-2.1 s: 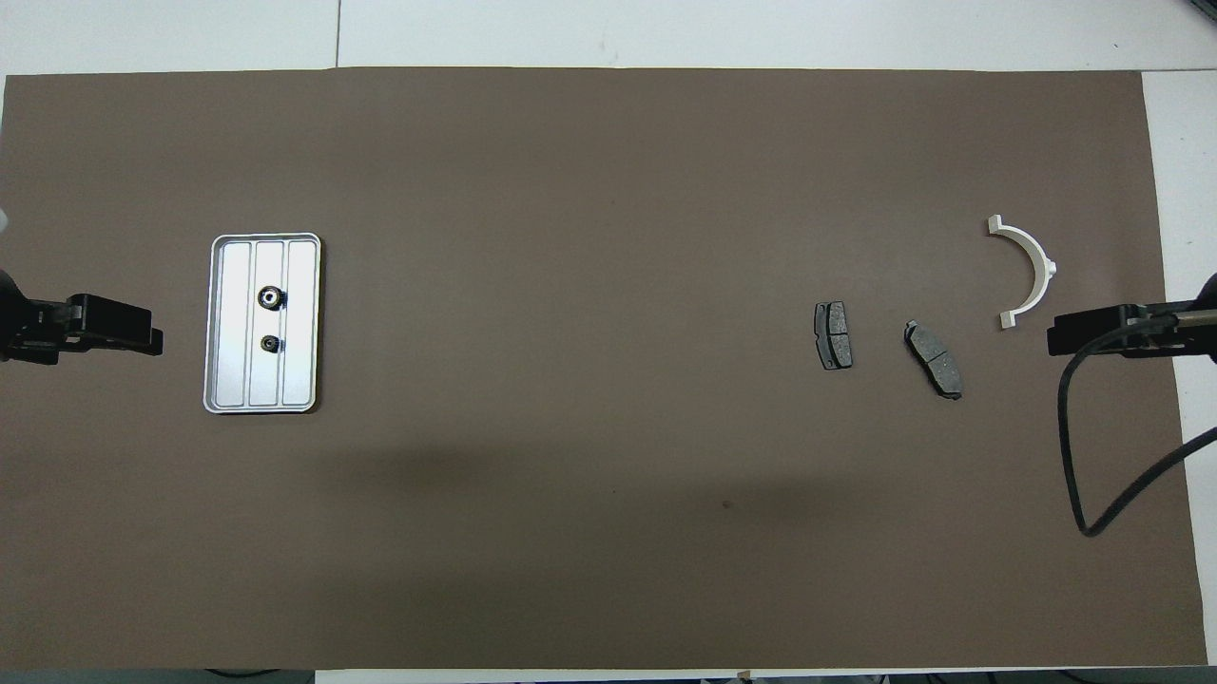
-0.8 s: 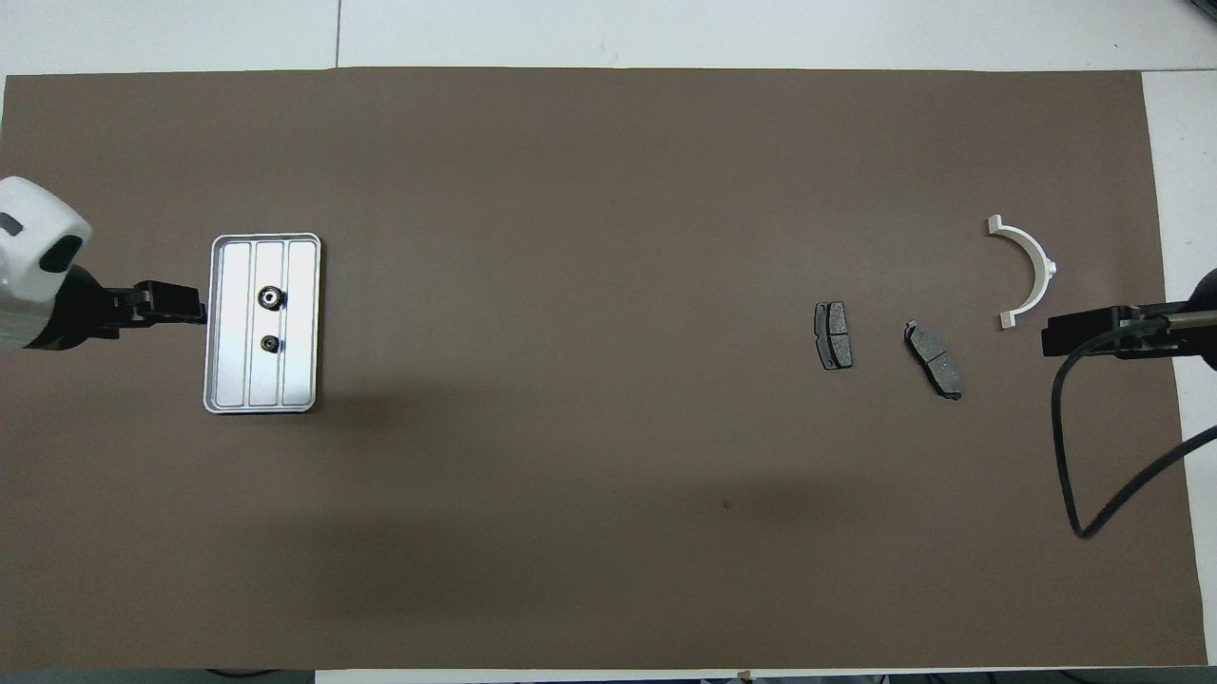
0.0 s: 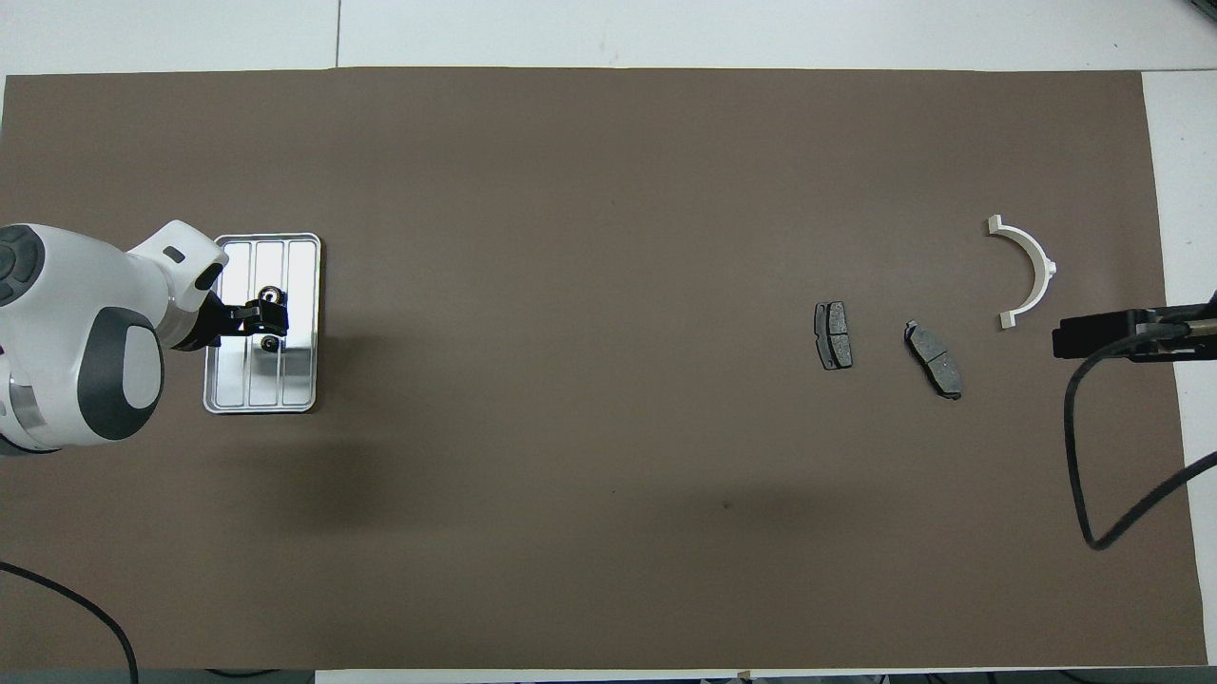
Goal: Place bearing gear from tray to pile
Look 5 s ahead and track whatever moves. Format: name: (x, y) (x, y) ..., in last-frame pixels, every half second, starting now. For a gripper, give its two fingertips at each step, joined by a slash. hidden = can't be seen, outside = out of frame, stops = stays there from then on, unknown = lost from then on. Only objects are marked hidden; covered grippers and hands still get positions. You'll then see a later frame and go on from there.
robot's left gripper: (278, 324)/(215, 335) (285, 337)/(225, 348) (285, 341)/(231, 350) (275, 340)/(248, 345) (270, 339)/(254, 342) (256, 260)/(236, 265) (486, 316)/(466, 322) (516, 324)/(499, 329) (533, 319)/(517, 324) (541, 320)/(526, 325) (544, 316)/(528, 321)
robot's right gripper: (1178, 341)/(1062, 343) (1184, 342)/(1067, 344) (1111, 332)/(1009, 334) (969, 293)/(888, 288) (917, 277)/(845, 270) (924, 275)/(852, 267) (926, 275)/(854, 266) (938, 273)/(866, 265) stops

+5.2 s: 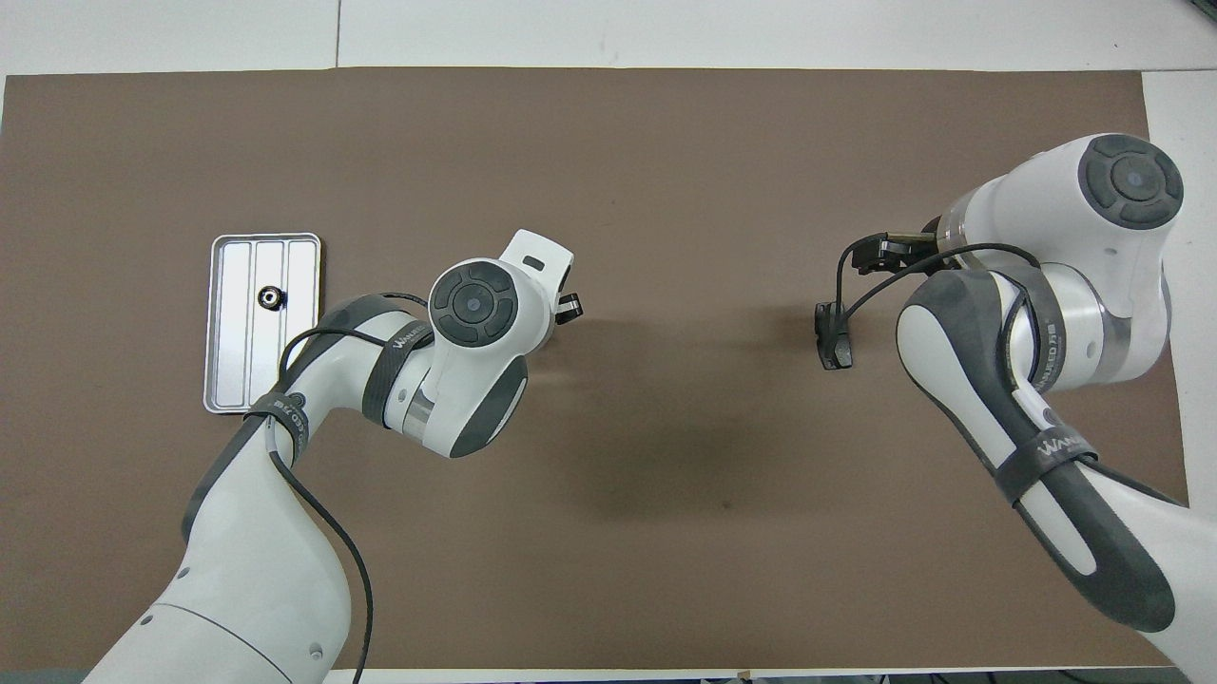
larger black bearing gear with silver centre: (270, 296) (270, 296) hidden (270, 296) (270, 296) (270, 296) (270, 296) (270, 296) (270, 296) (263, 290) (266, 247)
robot's left gripper: (544, 317)/(528, 323) (548, 308)/(507, 323) (453, 250)/(382, 275) (212, 235)/(133, 252) (211, 246)/(137, 260) (285, 290)/(220, 303) (291, 286)/(227, 298) (286, 286)/(227, 298) (284, 288)/(241, 297) (275, 284)/(252, 289) (254, 216)/(224, 224)
robot's right gripper: (937, 273)/(865, 265) (937, 273)/(865, 265) (872, 285)/(802, 265) (703, 313)/(635, 281) (596, 330)/(542, 302) (568, 338)/(514, 314) (568, 333)/(519, 313) (554, 326)/(529, 316) (549, 324)/(534, 317) (662, 266)/(644, 262) (914, 198)/(893, 200)

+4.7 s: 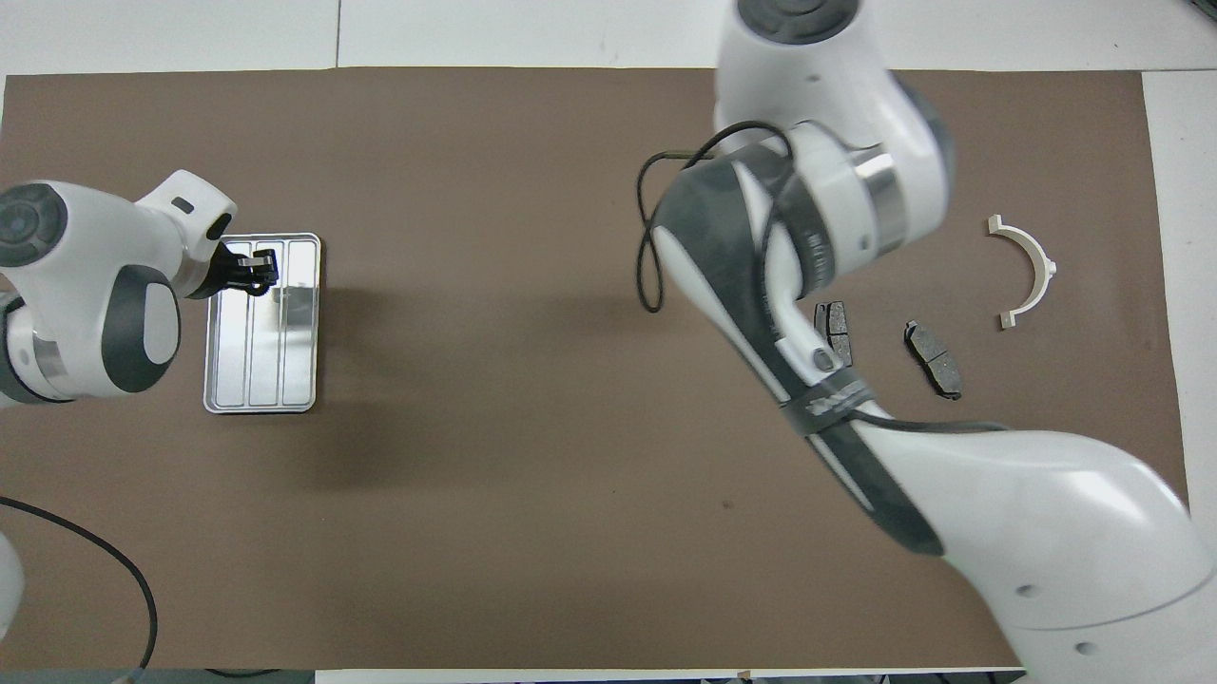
larger black bearing gear with silver centre: (257, 285) (270, 232) hidden hidden hidden (569, 336) (569, 336) hidden hidden hidden hidden
robot's left gripper: (266, 274)/(242, 279) (339, 227)/(309, 236) (558, 306)/(531, 315) (579, 324)/(556, 331) (578, 322)/(554, 330) (565, 290)/(501, 314) (359, 187)/(282, 216) (72, 167)/outside (101, 319)/outside (159, 318)/(59, 335) (134, 307)/(31, 325)
robot's right gripper: (759, 236)/(738, 234) (943, 195)/(924, 197) (944, 226)/(927, 228) (938, 226)/(922, 228) (955, 221)/(898, 230) (929, 233)/(850, 241) (757, 301)/(678, 285) (631, 347)/(562, 321) (594, 338)/(534, 312) (593, 329)/(534, 303) (599, 338)/(541, 313)

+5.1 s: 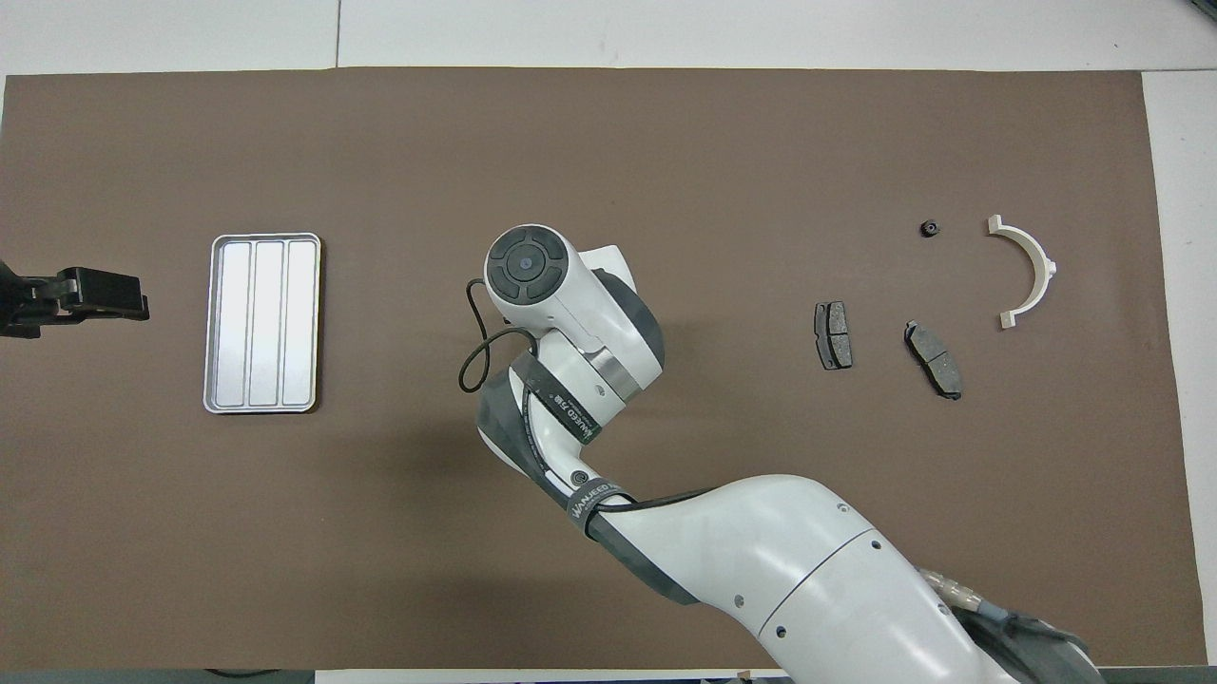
robot's left gripper: (133, 306)/(30, 325) (79, 288)/outside (104, 283)/(4, 306) (109, 284)/(10, 305) (108, 281)/(9, 302) (106, 287)/(6, 307) (143, 289)/(48, 308) (158, 291)/(63, 307) (161, 300)/(67, 315) (167, 320)/(73, 334) (178, 322)/(84, 335)
robot's right gripper: (599, 339)/(541, 314) (596, 342)/(544, 320) (584, 345)/(550, 330) (577, 342)/(556, 333) (647, 302)/(622, 296) (854, 210)/(828, 213) (877, 226)/(853, 229) (883, 228)/(848, 232) (904, 219)/(839, 226) (928, 209)/(861, 216) (963, 201)/(889, 208)

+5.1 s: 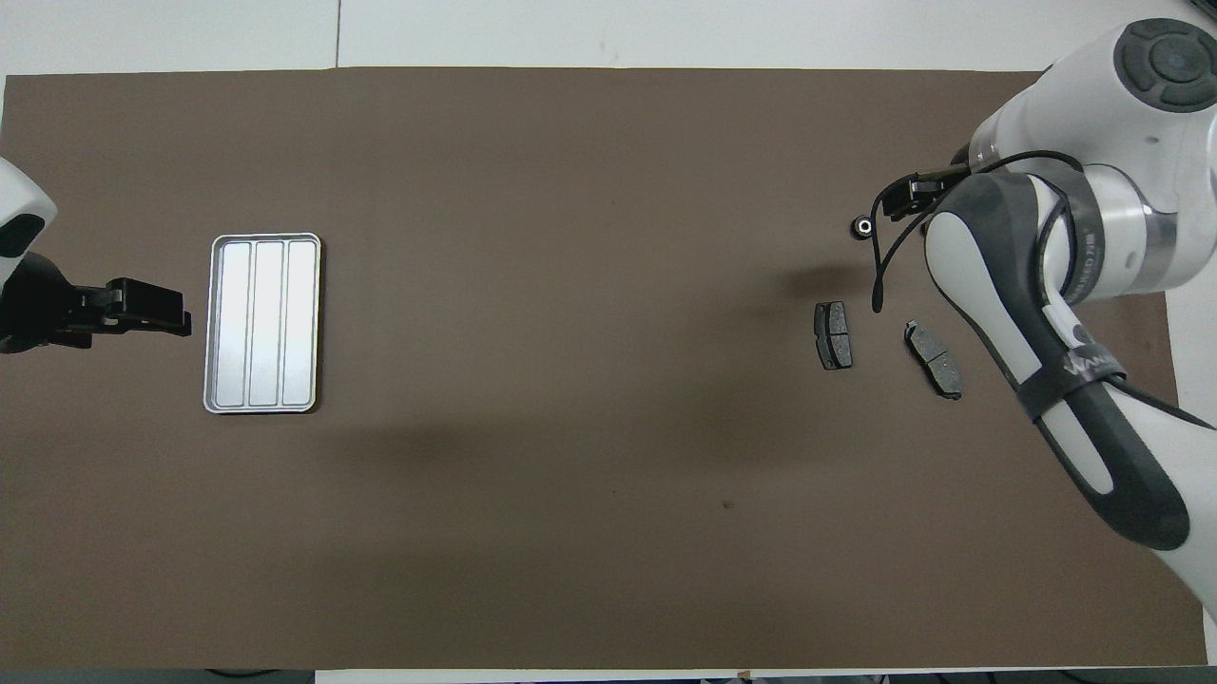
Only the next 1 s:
robot's right gripper: (973, 204)/(897, 211) (1087, 283)/(986, 291) (1118, 363)/(1008, 368)

